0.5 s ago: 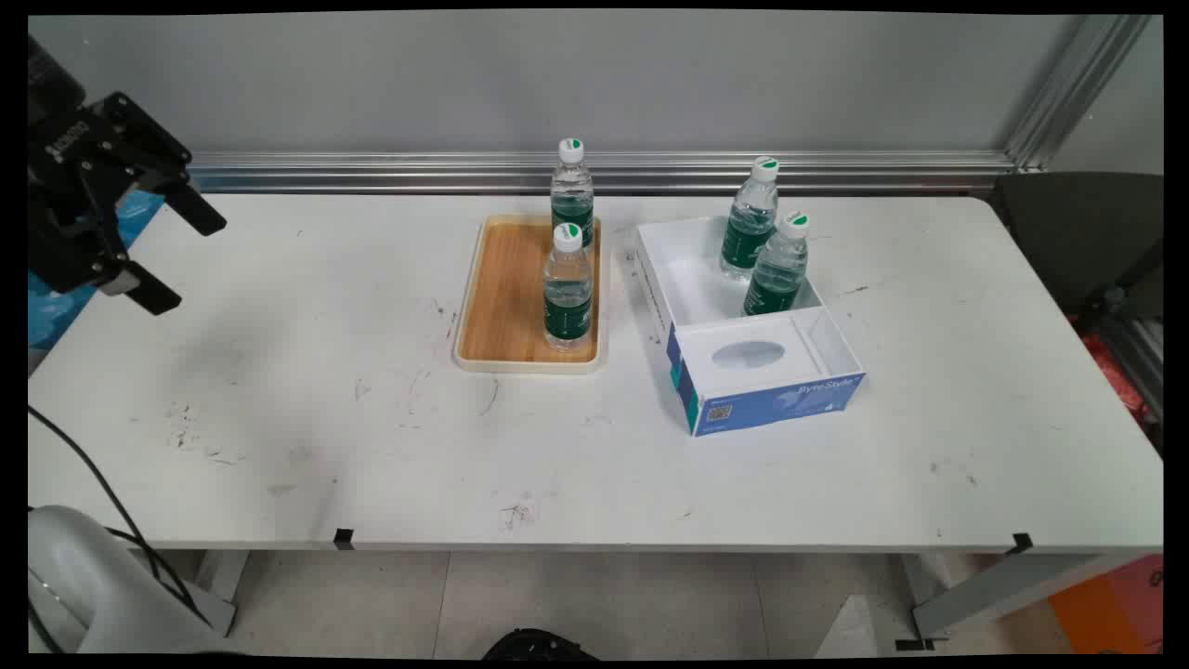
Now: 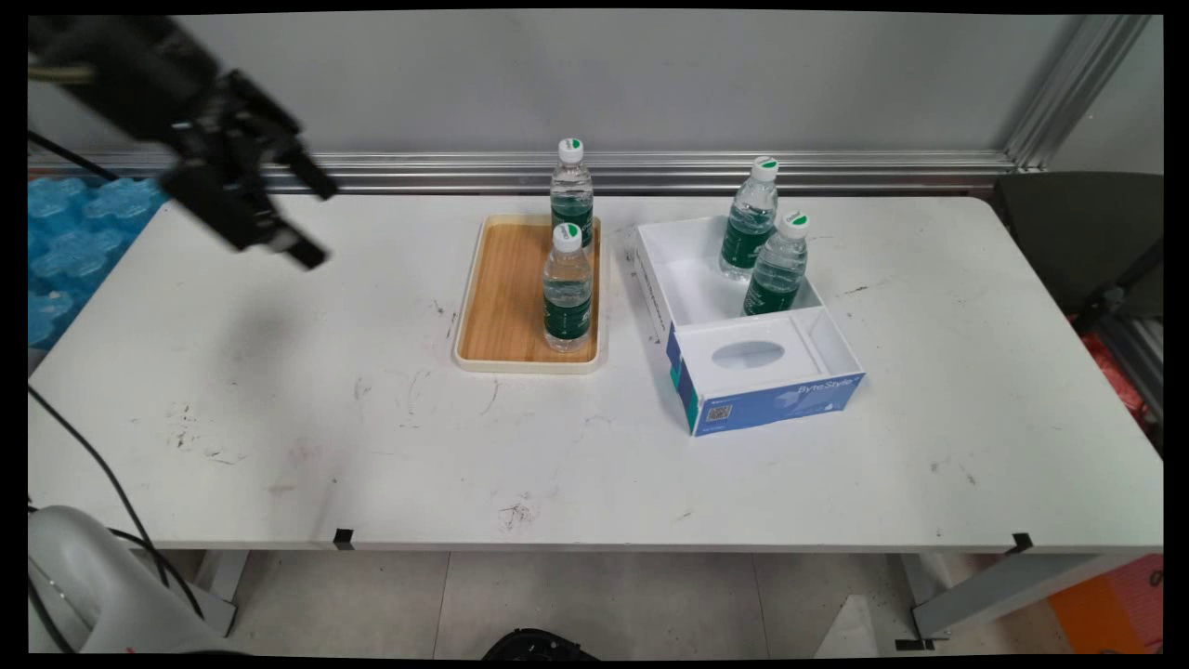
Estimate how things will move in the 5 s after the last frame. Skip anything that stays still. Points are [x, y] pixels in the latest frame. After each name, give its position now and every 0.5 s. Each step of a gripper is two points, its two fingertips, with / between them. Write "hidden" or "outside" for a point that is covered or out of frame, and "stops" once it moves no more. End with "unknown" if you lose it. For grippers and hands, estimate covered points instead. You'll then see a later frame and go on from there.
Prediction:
water bottle with green label: [777, 273] [777, 273] [777, 273] [777, 273] [777, 273] [777, 273] [777, 272] [776, 271] [779, 258] [781, 212] [733, 156]
black robot gripper: [321, 260]/[333, 193] [458, 256]/[453, 192] [594, 252]/[573, 190] [688, 261]/[657, 203] [741, 284]/[710, 227] [780, 293]/[750, 239] [790, 291]/[767, 249] [799, 288]/[782, 258] [803, 269]/[788, 243] [807, 220]/[792, 194] [760, 163]/[748, 137]

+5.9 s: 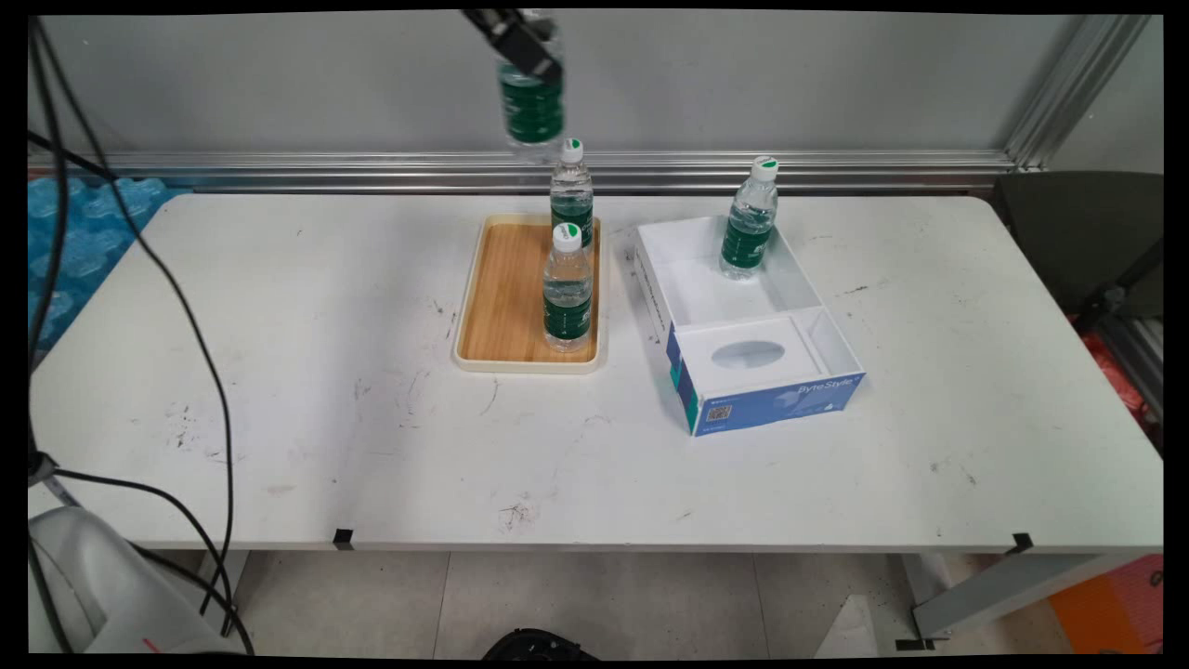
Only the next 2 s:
water bottle with green label: [531, 78] [462, 91] [453, 125] [478, 160] [503, 195]
black robot gripper: [554, 76]/[552, 46] [484, 90]/[480, 60] [474, 130]/[470, 102] [494, 166]/[491, 139] [515, 203]/[513, 177]

